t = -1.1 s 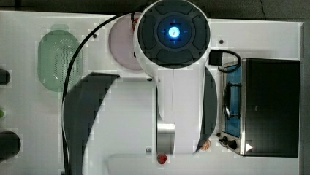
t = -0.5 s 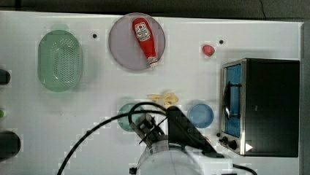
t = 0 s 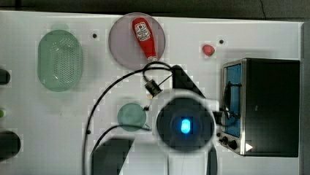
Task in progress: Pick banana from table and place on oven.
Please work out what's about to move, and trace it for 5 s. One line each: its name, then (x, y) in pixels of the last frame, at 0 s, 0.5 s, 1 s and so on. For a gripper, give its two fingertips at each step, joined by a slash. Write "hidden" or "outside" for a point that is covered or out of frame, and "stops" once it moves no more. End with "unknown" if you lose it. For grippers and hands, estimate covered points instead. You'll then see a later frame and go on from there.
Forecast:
yellow peeled banana: (165, 100) (165, 100) hidden hidden (164, 99) (164, 98) hidden (172, 81) hidden (269, 99) (286, 117)
gripper: (177, 117)/(157, 92) (172, 119)/(157, 100) (167, 112)/(154, 96) (166, 115)/(154, 100) (165, 106)/(159, 99) (164, 104)/(159, 98) (166, 101)/(161, 95) (177, 91)/(167, 80) (219, 90)/(211, 81) (282, 110)/(275, 103) (307, 129)/(291, 113)

